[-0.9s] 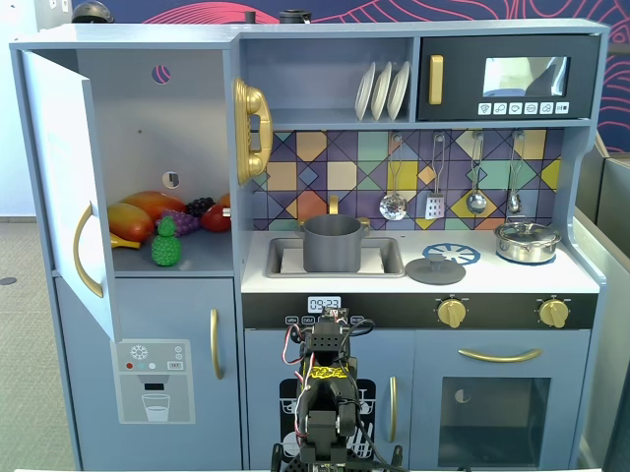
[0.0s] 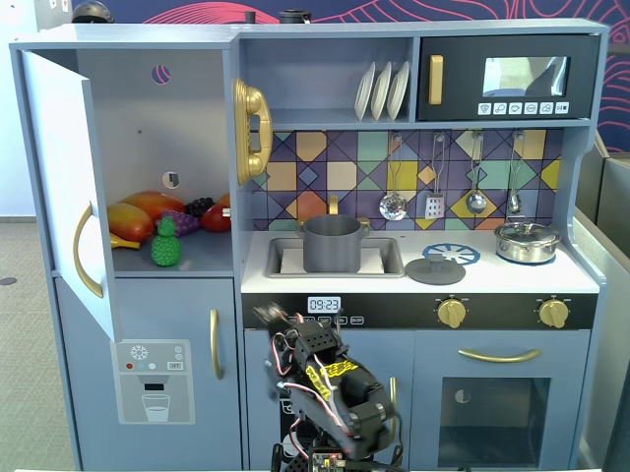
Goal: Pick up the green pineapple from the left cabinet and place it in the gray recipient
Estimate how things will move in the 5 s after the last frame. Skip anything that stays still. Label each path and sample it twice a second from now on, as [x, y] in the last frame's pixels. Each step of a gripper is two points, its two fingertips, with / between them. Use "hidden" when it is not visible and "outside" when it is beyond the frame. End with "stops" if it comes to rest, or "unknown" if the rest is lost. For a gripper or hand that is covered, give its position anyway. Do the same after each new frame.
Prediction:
green toy pineapple: [166, 244] [166, 244] [166, 244] [166, 244] [166, 244] [166, 244] [161, 227] [191, 225] [282, 188] [311, 184] hidden
black robot gripper: [255, 309]/[261, 307] [209, 288]/[214, 286] [163, 267]/[167, 266] [147, 258]/[167, 254] [139, 252]/[179, 244] [138, 253]/[178, 245] [143, 235]/[175, 230] [171, 237]/[203, 229] [263, 191]/[293, 188] [296, 183]/[323, 183] [305, 187]/[338, 187]

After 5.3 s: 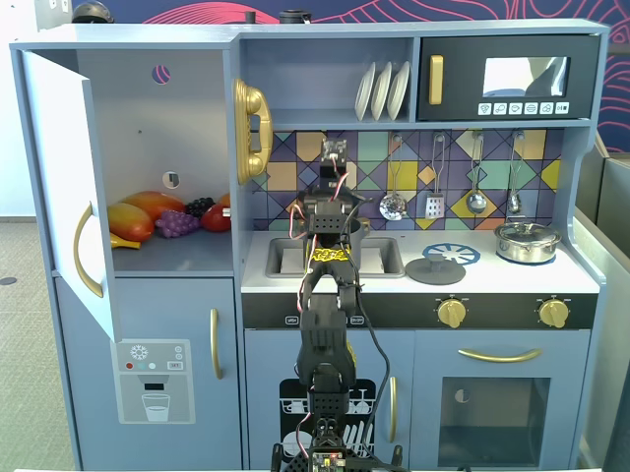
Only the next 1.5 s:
black robot gripper: [310, 189]/[346, 190] [317, 253]/[336, 253] [326, 318]/[332, 318] [327, 323]/[332, 323]

